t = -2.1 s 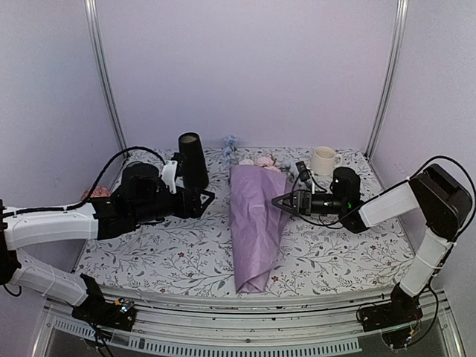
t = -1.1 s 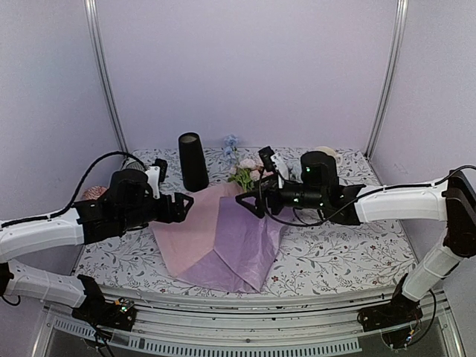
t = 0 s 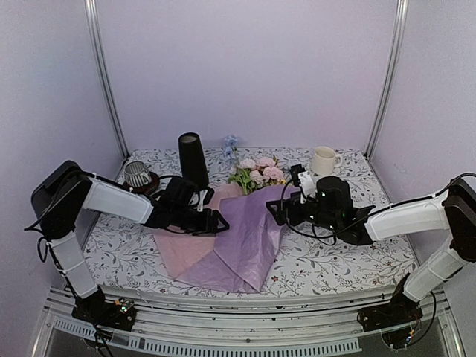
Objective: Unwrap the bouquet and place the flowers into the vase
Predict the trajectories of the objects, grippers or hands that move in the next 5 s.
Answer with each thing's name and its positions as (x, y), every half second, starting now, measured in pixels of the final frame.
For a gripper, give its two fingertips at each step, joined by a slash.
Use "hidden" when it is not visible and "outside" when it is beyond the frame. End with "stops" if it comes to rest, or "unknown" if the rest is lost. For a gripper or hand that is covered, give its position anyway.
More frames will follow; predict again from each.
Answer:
pink and purple wrapping paper: (222, 236) (222, 236) (223, 236) (227, 234) (238, 235) (248, 238) (253, 241) (257, 243) stops
robot's left gripper: (216, 229)/(229, 227) (226, 226)/(230, 226) (241, 217)/(241, 217) (281, 205)/(281, 205) (311, 235)/(311, 235) (333, 256)/(333, 256) (333, 255)/(340, 264) (304, 207)/(317, 220) (240, 207)/(253, 211) (228, 214)/(228, 214) (225, 215)/(225, 215)
robot's right gripper: (267, 204)/(291, 196) (270, 200)/(294, 192) (280, 196)/(306, 190) (320, 180)/(348, 186) (362, 175)/(387, 191) (380, 176)/(401, 197) (383, 175)/(403, 195) (354, 177)/(378, 186) (309, 193)/(321, 190) (292, 205)/(292, 205) (301, 217)/(301, 217)

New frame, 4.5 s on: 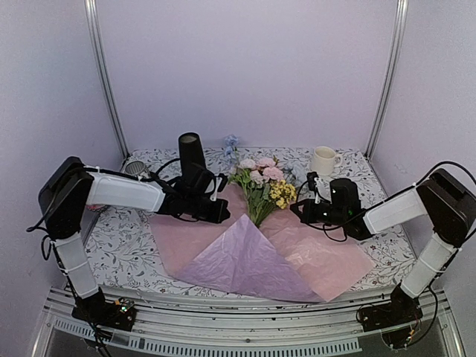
pink and purple wrapping paper: (259, 245) (257, 245) (257, 244) (253, 251) (251, 254) stops
robot's left gripper: (228, 215)/(228, 215) (224, 215)/(224, 215) (223, 206)/(223, 206) (218, 211)/(221, 211) (231, 211)/(235, 213) (230, 219)/(239, 224) (235, 210)/(255, 218) (236, 215)/(247, 217) (245, 218)/(252, 219) (256, 222)/(264, 223) (233, 204)/(244, 207)
robot's right gripper: (292, 207)/(292, 207) (302, 217)/(302, 217) (309, 205)/(309, 205) (316, 202)/(317, 203) (315, 197)/(319, 197) (313, 193)/(318, 194) (310, 194)/(315, 194) (309, 193)/(314, 194) (309, 193)/(314, 194) (309, 193)/(314, 194) (304, 191)/(310, 191)

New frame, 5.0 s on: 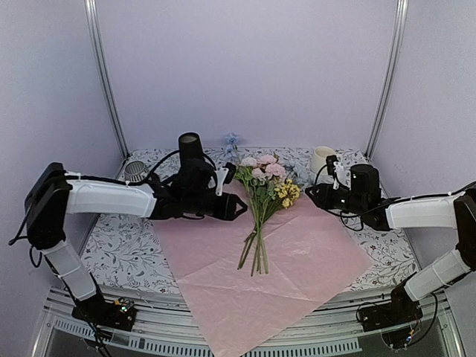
pale blush rose stem: (254, 185) (254, 185) (254, 185) (254, 185) (247, 185) (245, 185) (243, 183) (240, 172) (234, 131) (213, 114) (203, 112)
robot's left gripper: (235, 206)/(246, 208) (214, 183)/(226, 186) (197, 189)/(209, 192) (196, 186)/(207, 189) (195, 186)/(207, 189) (195, 186)/(207, 189) (196, 187)/(208, 190) (198, 188)/(210, 191) (202, 186)/(217, 193) (208, 179)/(216, 186) (217, 158)/(219, 160)
robot's right gripper: (306, 191)/(311, 191) (266, 214)/(275, 213) (257, 224)/(267, 224) (255, 236)/(263, 236) (255, 245)/(257, 245) (259, 231)/(262, 231) (259, 232)/(261, 233) (258, 210)/(259, 210) (255, 182)/(256, 182) (256, 200)/(256, 199) (250, 197)/(251, 197)

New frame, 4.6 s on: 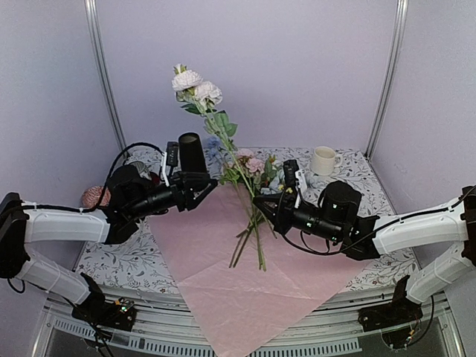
pale blush rose stem: (210, 112) (202, 112) (194, 112) (184, 98) (162, 62) (148, 44) (163, 63) (172, 89) (170, 100) (168, 108) (169, 107)
robot's left gripper: (209, 176)/(216, 182) (218, 158)/(220, 159) (223, 152)/(224, 152) (215, 151)/(216, 151) (181, 93)/(183, 93) (165, 74)/(167, 74) (172, 94)/(174, 94) (181, 129)/(184, 129) (177, 141)/(193, 141) (170, 148)/(191, 149) (192, 169)/(210, 181)
robot's right gripper: (255, 200)/(255, 199) (250, 198)/(250, 197) (246, 204)/(246, 203) (249, 202)/(261, 191) (273, 194)/(291, 184) (282, 199)/(301, 190) (281, 201)/(299, 192) (280, 202)/(299, 193) (280, 202)/(298, 193) (277, 203)/(296, 193) (269, 205)/(285, 197)

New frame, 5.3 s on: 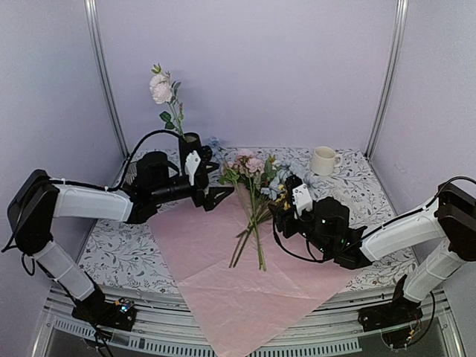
robot's left gripper: (219, 167)/(233, 190) (233, 161)/(247, 188) (239, 159)/(253, 186) stops

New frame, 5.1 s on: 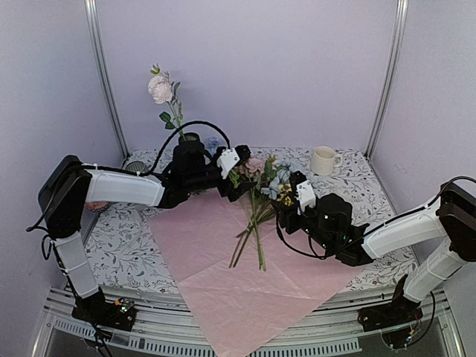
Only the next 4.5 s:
robot's left gripper: (242, 157)/(256, 184) (243, 158)/(257, 185) (244, 158)/(258, 185) (245, 158)/(259, 186) (247, 160)/(260, 188) (245, 164)/(261, 191) (241, 154)/(259, 181) (248, 164)/(262, 192) stops
robot's right gripper: (273, 201)/(288, 194) (273, 201)/(288, 194) (273, 201)/(289, 194) (273, 201)/(289, 194) (273, 201)/(289, 194) (275, 199)/(291, 191) (281, 197)/(297, 191) (286, 194)/(302, 188) stops

